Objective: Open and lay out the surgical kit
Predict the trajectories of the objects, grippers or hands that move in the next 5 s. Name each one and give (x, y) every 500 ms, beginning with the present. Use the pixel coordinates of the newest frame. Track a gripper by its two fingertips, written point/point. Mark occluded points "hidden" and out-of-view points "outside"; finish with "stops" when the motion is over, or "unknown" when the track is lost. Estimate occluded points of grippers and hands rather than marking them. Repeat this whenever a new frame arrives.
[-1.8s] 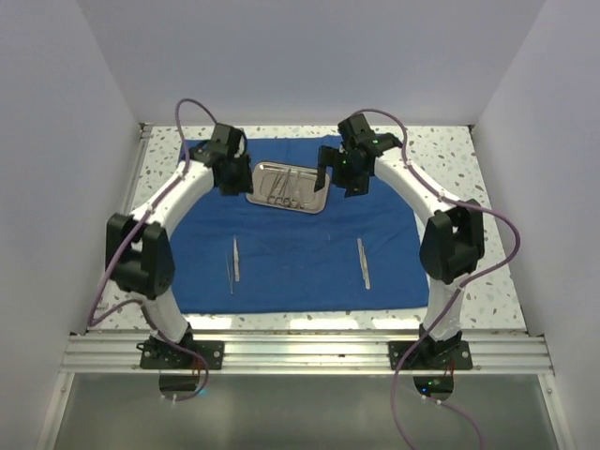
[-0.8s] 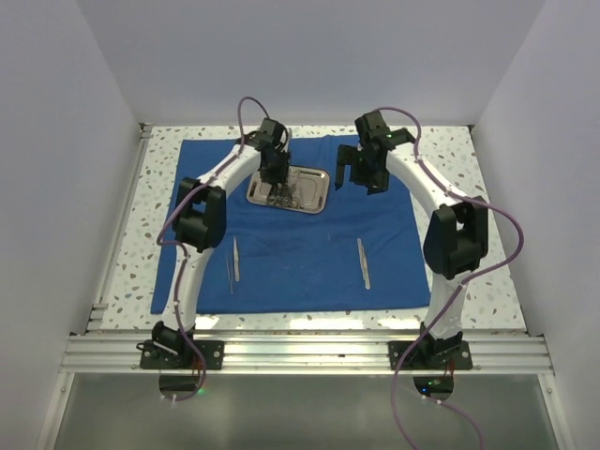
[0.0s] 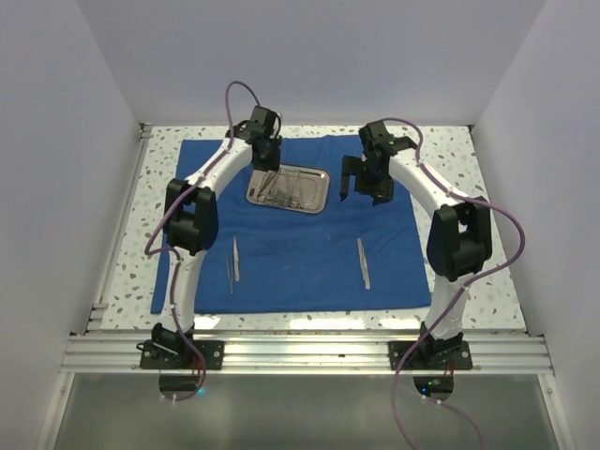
thin steel tweezers: (267, 184) (263, 186) hidden hidden hidden (232, 260) stops
broad steel tweezers: (236, 260) (236, 260) (236, 260) (236, 260) (239, 268) (242, 278) stops
steel surgical scissors: (297, 192) (297, 192) (298, 192) (299, 192) (299, 192) (300, 193) (304, 194) (308, 195) (309, 195) (310, 197) (309, 211)
robot's left gripper: (269, 171)/(277, 171) (262, 184)/(270, 184) (264, 182)/(264, 182) (248, 196)/(248, 196) (228, 276)/(241, 275) (226, 271)/(244, 269) (224, 271)/(242, 270) (222, 269)/(240, 269) (223, 270)/(239, 270) (223, 266)/(239, 266) (228, 228)/(244, 228)
robot's right gripper: (343, 199)/(373, 203) (344, 199)/(374, 203) (344, 200)/(374, 204) (323, 177)/(352, 181) (299, 188)/(325, 189) (297, 187)/(321, 186) (298, 193)/(315, 191) (306, 206)/(318, 205) (308, 206)/(315, 207) (308, 206)/(315, 206) (314, 224)/(322, 224)

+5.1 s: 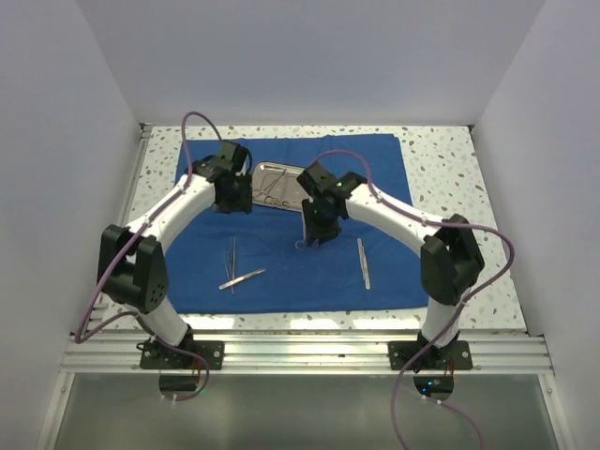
steel surgical scissors: (306, 230) (300, 255) (297, 270) stops
robot's left gripper: (231, 211)/(247, 211) (241, 183)/(257, 183) (255, 178)/(267, 179) (266, 176)/(277, 177) (270, 174)/(281, 175) (274, 171)/(288, 174) (286, 176)/(286, 176) (280, 179)/(280, 179) (269, 162)/(269, 162) (262, 185)/(278, 186) (259, 196)/(274, 198)
robot's right gripper: (310, 243)/(318, 242) (299, 277)/(317, 274) (299, 254)/(325, 248) (324, 241)/(351, 236) (325, 236)/(352, 230) (328, 234)/(354, 229) (326, 233)/(352, 229) (324, 234)/(350, 230) (322, 224)/(348, 222) (332, 226)/(359, 224) (335, 226)/(362, 225)

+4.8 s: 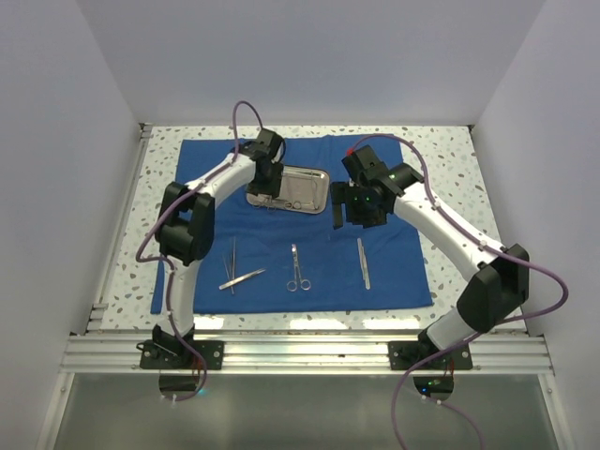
slender ring-handled forceps: (269, 193) (269, 193) (275, 211) (290, 246) (303, 271) (305, 279) stops
robot's left gripper: (259, 195)/(274, 197) (263, 196)/(273, 198) (268, 198)/(268, 198) (289, 215)/(289, 215) (297, 272)/(312, 272) (280, 261)/(294, 262) (261, 279)/(273, 280) (241, 263)/(253, 263) (255, 210)/(266, 209) (286, 193)/(293, 193) (285, 194)/(292, 194)
robot's right gripper: (336, 226)/(363, 225) (332, 224)/(359, 223) (331, 223)/(358, 222) (332, 211)/(364, 212) (341, 226)/(372, 227) (342, 224)/(374, 226) (343, 218)/(375, 220) (340, 213)/(372, 215) (341, 212)/(374, 213) (347, 220)/(380, 221) (351, 219)/(384, 221)

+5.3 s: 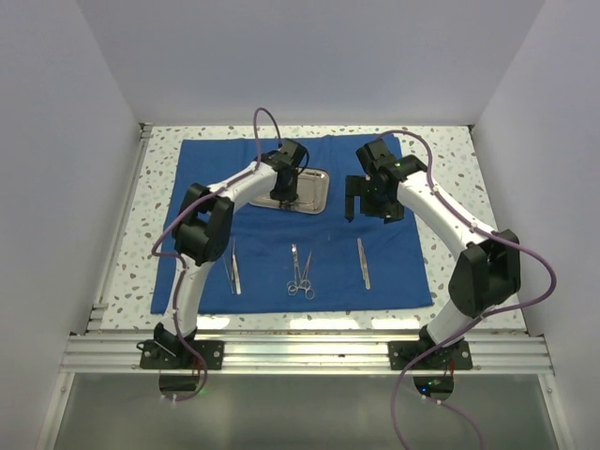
pointed steel scissors: (291, 193) (291, 193) (291, 189) (291, 206) (291, 253) (290, 268) stops
robot's left gripper: (283, 202)/(290, 202) (289, 202)/(289, 202) (294, 189)/(294, 189) (290, 213)/(290, 213) (286, 261)/(296, 261) (273, 236)/(297, 233) (246, 223)/(269, 219) (225, 215)/(246, 210) (218, 221)/(238, 216) (217, 224)/(234, 218) (213, 201)/(231, 195)
robot's right gripper: (351, 219)/(384, 221) (353, 219)/(386, 220) (351, 219)/(383, 220) (352, 217)/(385, 219) (348, 211)/(380, 214) (314, 174)/(343, 179) (298, 169)/(321, 173) (306, 173)/(321, 175) (311, 180)/(315, 180) (314, 180)/(314, 180) (314, 169)/(314, 169)

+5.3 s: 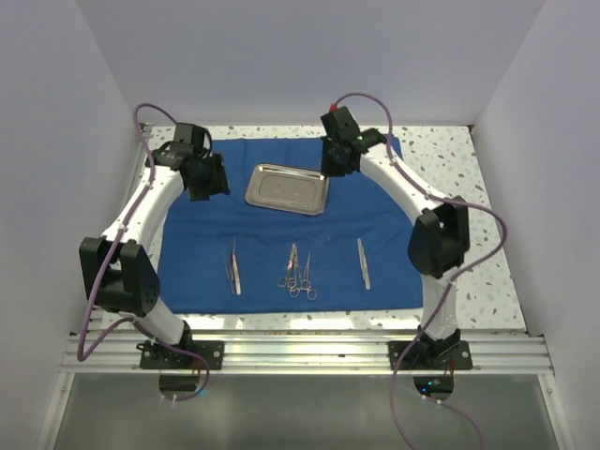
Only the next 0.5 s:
flat steel scalpel handle: (325, 190) (352, 256)
robot's left gripper: (210, 197)/(229, 192) (205, 184)/(225, 179)
robot's right gripper: (326, 175)/(326, 175) (358, 241)/(358, 241)

